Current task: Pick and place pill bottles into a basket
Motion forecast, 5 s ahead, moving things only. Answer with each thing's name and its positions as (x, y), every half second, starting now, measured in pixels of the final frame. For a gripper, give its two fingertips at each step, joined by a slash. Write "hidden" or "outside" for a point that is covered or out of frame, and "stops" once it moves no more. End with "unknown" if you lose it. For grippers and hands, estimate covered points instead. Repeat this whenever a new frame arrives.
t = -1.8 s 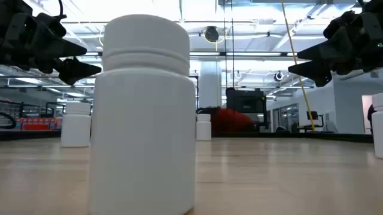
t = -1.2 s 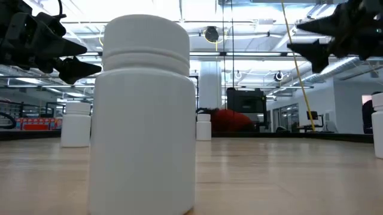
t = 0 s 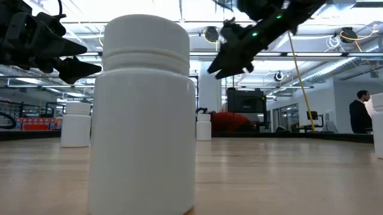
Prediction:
robot's right gripper: (203, 69)/(211, 75) (195, 91)/(206, 95) (193, 101)/(206, 104) (194, 113)/(207, 114) (194, 114)/(204, 116) (195, 114)/(201, 115) (188, 87)/(193, 89) (178, 59)/(184, 62) (163, 45)/(169, 48) (153, 80)/(159, 82) (155, 101)/(160, 102)

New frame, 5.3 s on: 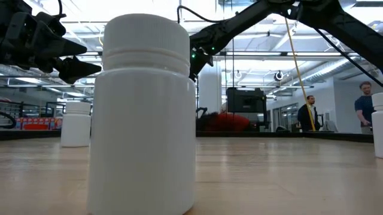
robot's left gripper: (100, 68)/(86, 53) (100, 68)/(86, 53) (100, 68)/(86, 53) (100, 68)/(86, 53) (100, 68)/(86, 53) (100, 68)/(86, 53) (100, 68)/(86, 53) (100, 68)/(86, 53) (100, 69)/(87, 50) (101, 62)/(89, 40) (101, 67)/(92, 42)
robot's right gripper: (154, 108)/(160, 109) (154, 115)/(160, 116) (153, 116)/(160, 116) (152, 113)/(159, 113) (148, 84)/(155, 85) (169, 36)/(173, 40) (249, 33)/(246, 40) (282, 54)/(277, 60) (295, 58)/(289, 64) (294, 61)/(289, 67) (293, 36)/(288, 45)

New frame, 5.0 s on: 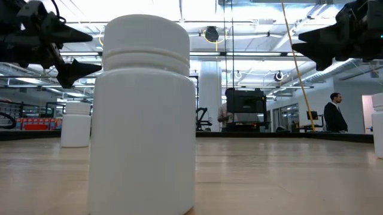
robot's left gripper: (101, 67)/(92, 42) (99, 75)/(90, 49) (101, 74)/(91, 50) (99, 89)/(92, 71) (91, 108)/(88, 100) (87, 121)/(83, 119) (86, 122)/(82, 119) (91, 118)/(89, 116) (109, 92)/(110, 88) (124, 41)/(126, 35) (143, 49)/(146, 45)

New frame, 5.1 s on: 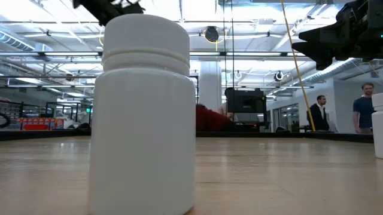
robot's left gripper: (144, 55)/(148, 51) (144, 82)/(149, 79) (145, 100)/(150, 98) (140, 113)/(145, 112) (138, 116)/(143, 115) (137, 118)/(142, 117) (136, 118)/(141, 117) (135, 103)/(140, 100) (132, 52)/(132, 42) (107, 39)/(105, 35) (99, 44)/(99, 44)

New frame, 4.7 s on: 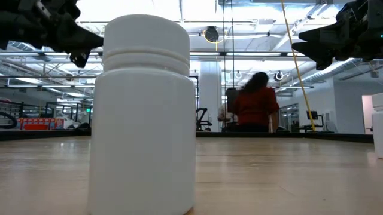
robot's left gripper: (104, 43)/(104, 42) (94, 47)/(94, 47) (81, 44)/(81, 44) (83, 48)/(81, 45) (83, 48)/(80, 45) (85, 52)/(83, 50) (84, 57)/(81, 54) (84, 56)/(82, 54) (86, 52)/(84, 50) stops
robot's right gripper: (293, 35)/(288, 44) (293, 35)/(288, 44) (293, 35)/(288, 44) (293, 31)/(288, 40) (295, 16)/(290, 31) outside/(286, 13) (277, 30)/(276, 49) (319, 63)/(328, 77) (344, 79)/(352, 89) (361, 92)/(368, 100) (365, 108)/(372, 114)

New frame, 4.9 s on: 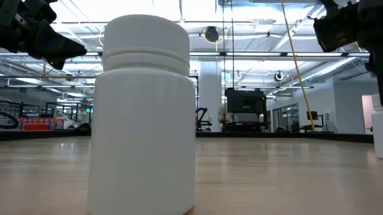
white pill bottle: (381, 125) (381, 125) (377, 125) (351, 124) (306, 111) (249, 81) (193, 50) (190, 48) (186, 51) hidden hidden
robot's right gripper: (365, 106)/(372, 112) (369, 108)/(376, 114) (366, 109)/(370, 112) (331, 109)/(335, 111) (290, 101)/(295, 103) (222, 57)/(227, 62) (194, 38)/(199, 44) (192, 35)/(197, 41) (186, 39)/(191, 44) (159, 57)/(165, 60) (167, 87)/(173, 89)

